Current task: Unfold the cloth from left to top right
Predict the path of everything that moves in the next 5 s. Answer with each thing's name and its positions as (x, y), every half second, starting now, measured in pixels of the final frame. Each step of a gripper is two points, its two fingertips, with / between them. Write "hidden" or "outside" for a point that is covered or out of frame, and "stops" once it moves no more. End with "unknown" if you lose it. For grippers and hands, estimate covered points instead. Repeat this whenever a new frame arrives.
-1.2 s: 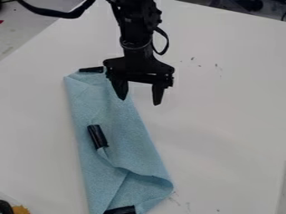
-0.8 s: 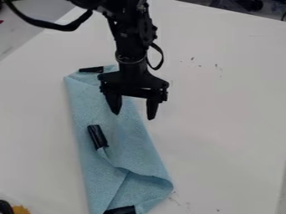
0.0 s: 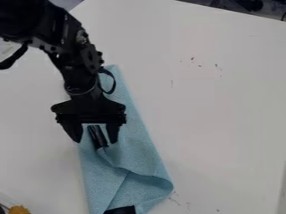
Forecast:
light blue cloth with black taped corners: (114, 144) (114, 143) (115, 142) (116, 142) (116, 142) (116, 142) (116, 142) (116, 142) (116, 142) (118, 140) (125, 134)
black robot gripper: (78, 143)/(113, 143) (78, 145)/(109, 146) (82, 136)/(110, 139) (82, 132)/(117, 137) (89, 134)/(116, 138) (89, 136)/(116, 139) (90, 137)/(116, 140) (90, 138)/(113, 141) (94, 140)/(107, 142) (115, 131)/(119, 132) (160, 112)/(166, 113)

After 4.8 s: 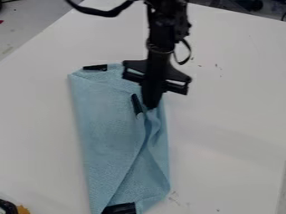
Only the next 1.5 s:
light blue cloth with black taped corners: (122, 135) (129, 132) (133, 130) (144, 127)
black robot gripper: (148, 108)/(153, 109) (173, 116)/(182, 118) (174, 113)/(202, 118) (201, 103)/(236, 114)

